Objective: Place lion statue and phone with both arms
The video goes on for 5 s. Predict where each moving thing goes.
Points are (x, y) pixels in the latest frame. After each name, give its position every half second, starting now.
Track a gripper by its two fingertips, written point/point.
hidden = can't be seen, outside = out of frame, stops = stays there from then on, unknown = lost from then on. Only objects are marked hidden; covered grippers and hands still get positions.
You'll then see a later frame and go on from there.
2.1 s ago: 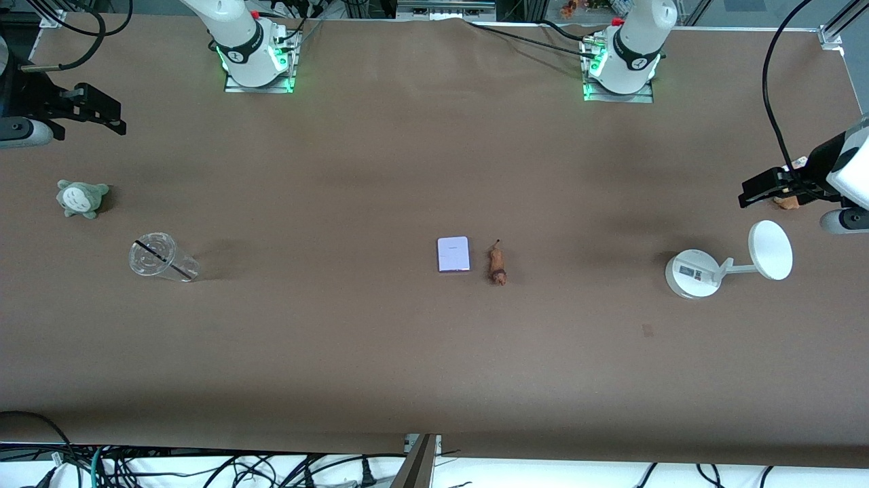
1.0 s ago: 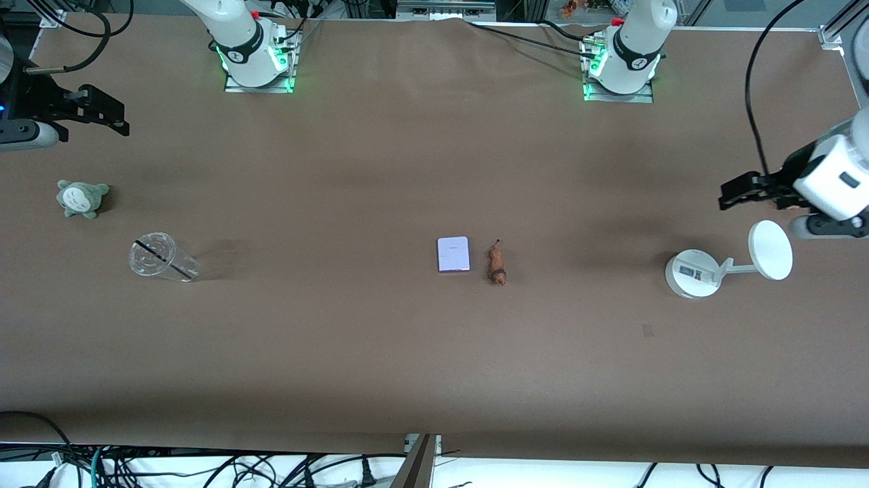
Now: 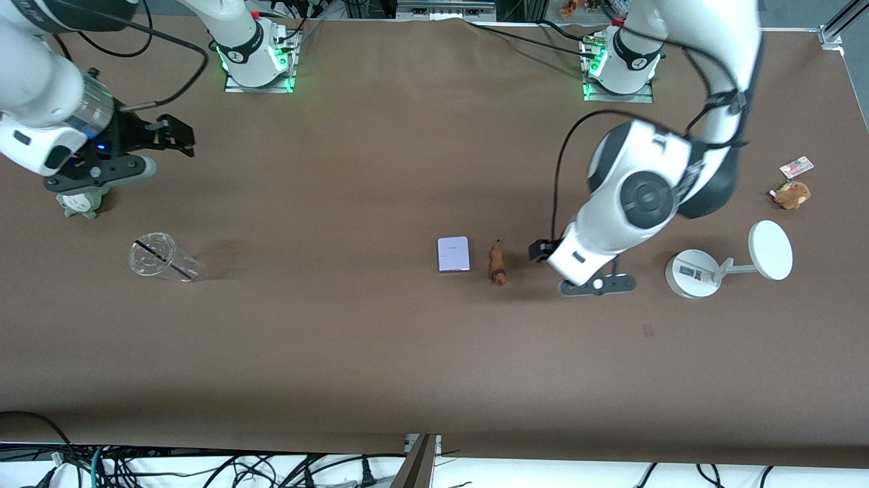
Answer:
brown lion statue: (497, 263) (497, 263) hidden hidden hidden hidden hidden hidden hidden (657, 276) (652, 275)
robot's left gripper: (541, 257)/(583, 254) (500, 267)/(539, 262) (482, 273)/(519, 269) (481, 276)/(517, 273) (478, 270)/(512, 269) (489, 271)/(503, 271) (555, 283)/(569, 283) (618, 281)/(633, 281) (648, 283)/(662, 283) (642, 280)/(656, 280) (641, 281)/(654, 281)
robot's right gripper: (136, 163)/(188, 152) (147, 169)/(199, 159) (144, 170)/(196, 159) (144, 169)/(196, 159) (144, 169)/(196, 159) (144, 169)/(196, 159) (151, 169)/(202, 158) (208, 182)/(257, 174) (281, 200)/(327, 195) (340, 220)/(382, 217) (366, 231)/(406, 228)

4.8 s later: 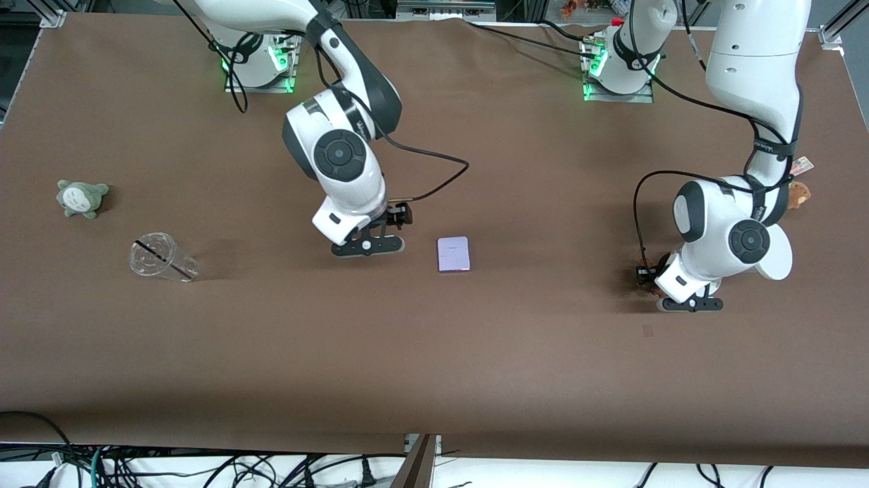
lavender folded phone: (454, 253) (454, 253) (454, 253) (454, 253) (454, 253) (453, 255) (443, 260) (385, 267) (329, 270) (279, 259) (250, 262)
robot's left gripper: (641, 281)/(655, 281) (639, 280)/(654, 281) (626, 267)/(660, 268) (619, 245)/(655, 243) (667, 262)/(712, 260) (750, 232)/(798, 225) (736, 207)/(792, 204) (743, 208)/(798, 203) stops
robot's right gripper: (355, 229)/(396, 226) (375, 231)/(414, 229) (407, 236)/(444, 234) (430, 246)/(464, 245) (434, 247)/(469, 246) (437, 248)/(470, 247) (433, 254)/(463, 254) (382, 271)/(414, 271) (305, 261)/(339, 258) (264, 249)/(297, 247) (222, 254)/(255, 251)

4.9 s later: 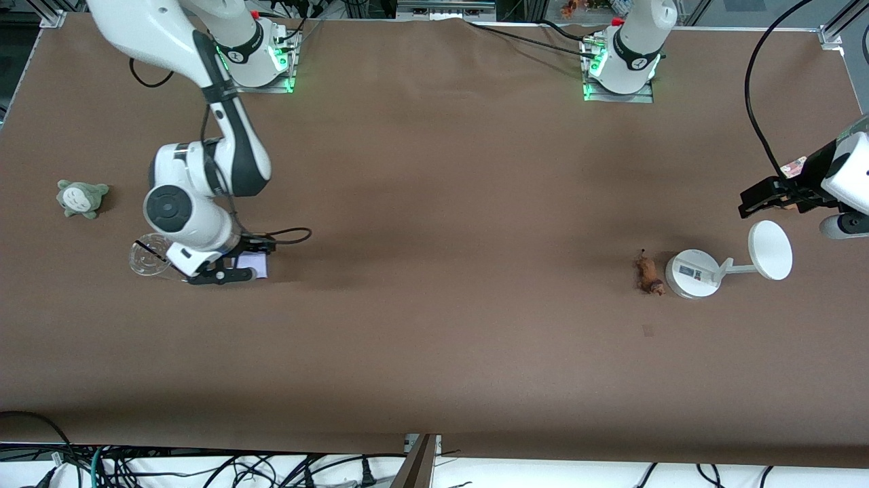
lavender folded phone: (251, 262) (246, 264) (241, 267) (236, 270) stops
robot's right gripper: (232, 253)/(265, 251) (216, 258)/(248, 254) (219, 263)/(250, 259) (216, 263)/(248, 260) (211, 263)/(245, 260) (210, 263)/(247, 259) (194, 239)/(236, 232) (151, 186)/(200, 178) (110, 148)/(165, 140) (100, 146)/(158, 139) (95, 145)/(152, 139)

